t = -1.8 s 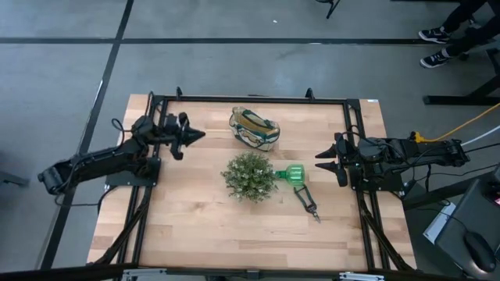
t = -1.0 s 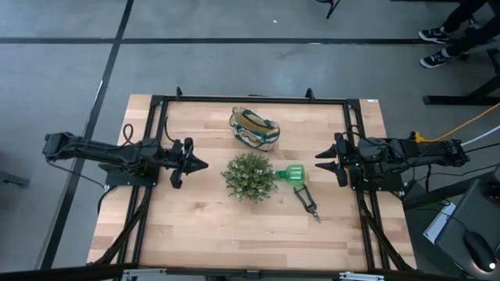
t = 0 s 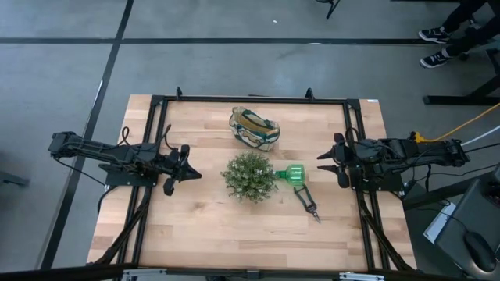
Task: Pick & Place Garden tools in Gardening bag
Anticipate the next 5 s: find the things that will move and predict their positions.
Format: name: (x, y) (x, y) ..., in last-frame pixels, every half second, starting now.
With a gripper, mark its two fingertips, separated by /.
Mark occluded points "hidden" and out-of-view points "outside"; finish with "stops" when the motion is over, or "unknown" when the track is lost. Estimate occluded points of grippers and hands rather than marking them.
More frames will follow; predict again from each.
robot's right gripper: (318, 167)/(317, 159) (314, 163)/(314, 155) (317, 150)/(316, 142) (313, 148)/(312, 140) (294, 150)/(296, 143) (293, 174)/(294, 168) (306, 198)/(307, 194) (311, 189)/(316, 186) (306, 190)/(311, 187) stops

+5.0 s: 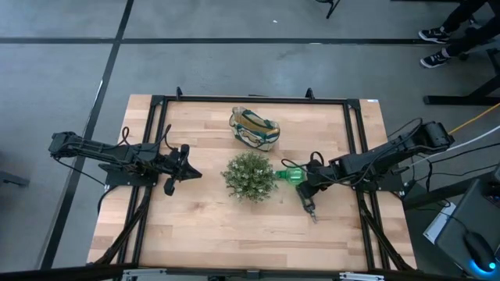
pruning shears: (308, 203) (309, 202) (310, 201) (306, 196) (296, 176) (283, 148) (274, 120) (265, 109) (261, 115) (261, 121) (261, 122)
robot's right gripper: (308, 189)/(311, 187) (309, 188)/(310, 188) (304, 188)/(305, 188) (298, 184)/(299, 183) (290, 162)/(291, 161) (279, 136)/(280, 135) (273, 106)/(274, 105) (268, 90)/(269, 89) (257, 104)/(258, 103) (259, 110)/(260, 109) (258, 114)/(260, 112)

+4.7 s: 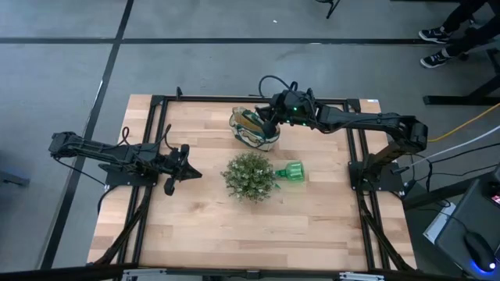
green spray bottle: (286, 173) (286, 173) (286, 173) (286, 173) (286, 173) (286, 173) (286, 173) (288, 173) (297, 173) (303, 173) (303, 173)
robot's right gripper: (259, 112)/(260, 110) (258, 115)/(261, 112) (255, 123)/(258, 119) (266, 148)/(267, 145) (285, 169)/(286, 166) (286, 171)/(285, 166) (283, 172)/(283, 163) (284, 175)/(282, 165) (298, 177)/(297, 167) (305, 177)/(305, 166) (302, 176)/(303, 166)

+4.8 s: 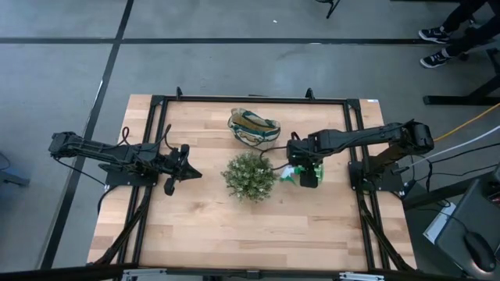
green spray bottle: (303, 173) (304, 173) (304, 173) (304, 173) (304, 170) (289, 163) (271, 153) (263, 141) (261, 129) (263, 120) (264, 111)
robot's right gripper: (303, 176)/(304, 165) (300, 178)/(301, 168) (300, 176)/(300, 169) (298, 175)/(299, 169) (297, 171)/(299, 165) (279, 165)/(281, 159) (261, 152)/(263, 146) (254, 134)/(256, 129) (255, 120)/(256, 114) (256, 112)/(258, 106) (260, 102)/(263, 95)

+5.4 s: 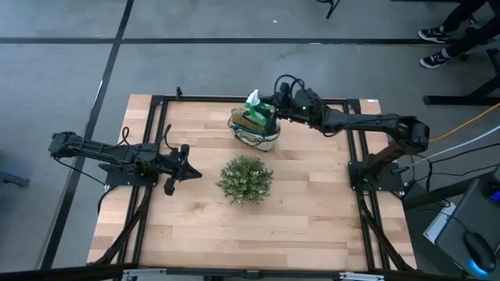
green spray bottle: (260, 114) (256, 126) (255, 120) (251, 126) (253, 129) (259, 132) stops
canvas gardening bag: (255, 130) (255, 130) (255, 130) (256, 131) (260, 132) (267, 134) stops
robot's right gripper: (254, 106)/(257, 99) (250, 122)/(252, 115) (245, 112)/(247, 104) (241, 127)/(242, 119) (252, 130)/(254, 123) (253, 129)/(257, 123) (258, 131)/(263, 125) (277, 140)/(280, 128) (288, 157)/(287, 142) (335, 159)/(331, 144) (322, 155)/(319, 138)

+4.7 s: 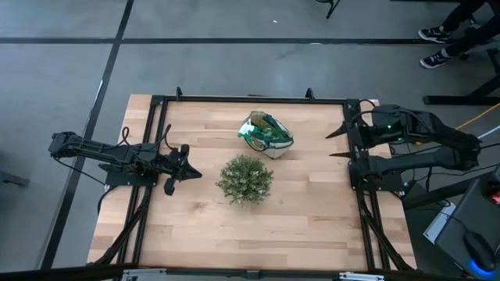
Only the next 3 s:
robot's right gripper: (330, 155)/(326, 139) (324, 157)/(320, 140) (305, 162)/(303, 145) (309, 169)/(307, 153) (312, 175)/(310, 160) (311, 182)/(308, 167) (311, 184)/(307, 169)

